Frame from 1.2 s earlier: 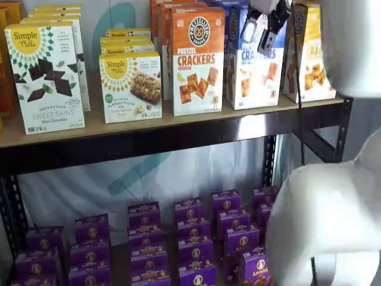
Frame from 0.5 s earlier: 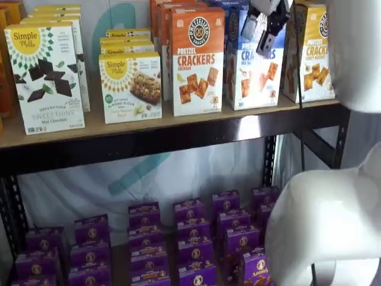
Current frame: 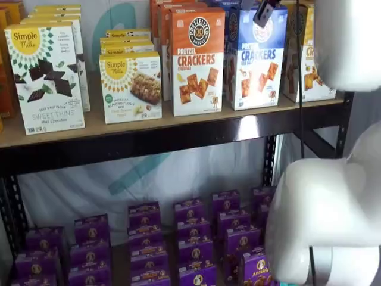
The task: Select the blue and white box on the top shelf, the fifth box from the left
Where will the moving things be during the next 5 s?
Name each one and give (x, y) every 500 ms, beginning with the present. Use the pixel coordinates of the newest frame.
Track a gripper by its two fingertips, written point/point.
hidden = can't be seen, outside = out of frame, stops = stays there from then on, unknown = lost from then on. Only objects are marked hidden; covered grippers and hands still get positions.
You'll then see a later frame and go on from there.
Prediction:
blue and white pretzel crackers box: (255, 57) (255, 57) (255, 57) (256, 57) (256, 57) (256, 57) (256, 57) (257, 57) (258, 58) (259, 58) (267, 64)
robot gripper: (245, 8)/(259, 25) (246, 0)/(256, 12) (246, 2)/(254, 14) (247, 8)/(254, 22) (250, 14)/(256, 27) (252, 21)/(259, 32) (253, 28)/(260, 34) (253, 31)/(259, 35) (255, 32)/(259, 36) (256, 33)/(260, 36) (264, 37)/(268, 40)

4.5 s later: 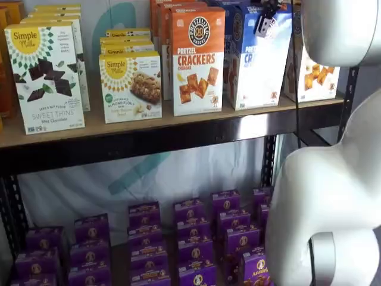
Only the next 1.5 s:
blue and white pretzel crackers box: (259, 58) (267, 64) (275, 70) (279, 74)
robot gripper: (256, 33)/(260, 36) (264, 37)/(268, 40) (272, 41)/(277, 45) (277, 44)/(282, 48)

